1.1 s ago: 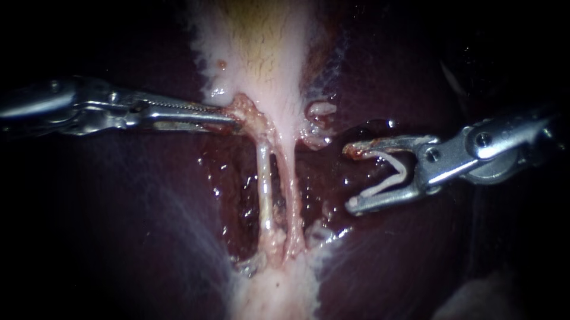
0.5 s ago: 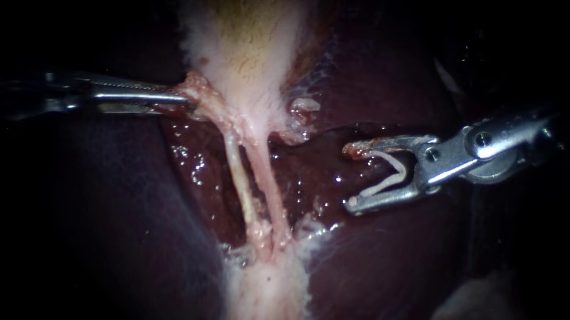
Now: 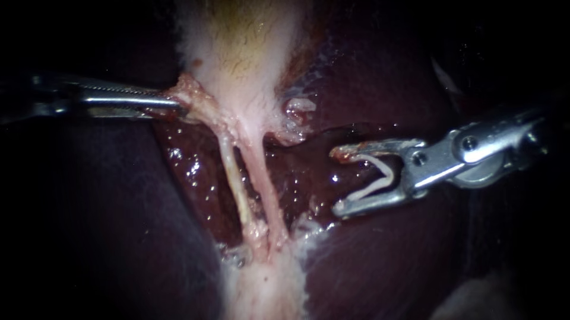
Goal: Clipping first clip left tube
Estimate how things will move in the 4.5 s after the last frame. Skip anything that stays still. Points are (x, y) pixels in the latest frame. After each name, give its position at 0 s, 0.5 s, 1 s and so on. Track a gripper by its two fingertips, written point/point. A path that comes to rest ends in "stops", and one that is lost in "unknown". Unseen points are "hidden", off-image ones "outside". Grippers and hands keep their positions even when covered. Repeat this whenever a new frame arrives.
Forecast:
white surgical clip: (370, 180) (316, 189) (290, 188) (272, 203) (267, 212) (259, 222) (245, 238) (240, 261) (236, 264) (232, 262)
gallbladder with attached tubes: (242, 78) (244, 78) (244, 78) (244, 78) (244, 79) (244, 80) (243, 82) (241, 89) stops
right gripper: (332, 154)/(336, 211) (285, 168)/(279, 219) (263, 168)/(255, 216) (249, 183)/(240, 230) (245, 191)/(235, 241) (235, 201)/(228, 252) (210, 220)/(216, 268) (205, 247)/(213, 294) (203, 257)/(208, 287) (203, 261)/(204, 273)

